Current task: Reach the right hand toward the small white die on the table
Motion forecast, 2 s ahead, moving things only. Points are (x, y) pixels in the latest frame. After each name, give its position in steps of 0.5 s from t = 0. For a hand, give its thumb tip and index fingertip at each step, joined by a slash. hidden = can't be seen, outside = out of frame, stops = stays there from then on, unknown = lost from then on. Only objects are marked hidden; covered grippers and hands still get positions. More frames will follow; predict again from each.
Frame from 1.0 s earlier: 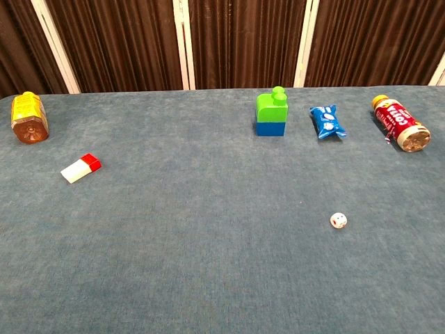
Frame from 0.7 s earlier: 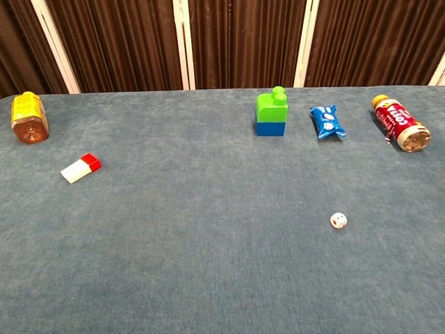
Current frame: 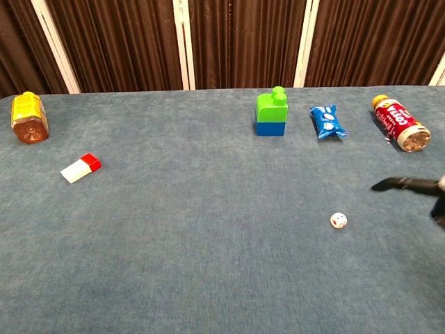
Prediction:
small white die: (339, 221) (339, 221) (339, 221) (338, 221) (342, 232)
right robot hand: (439, 202)/(372, 188) (402, 217)/(343, 210) (402, 218)/(344, 211) (399, 224)/(341, 214) (395, 240)/(332, 232)

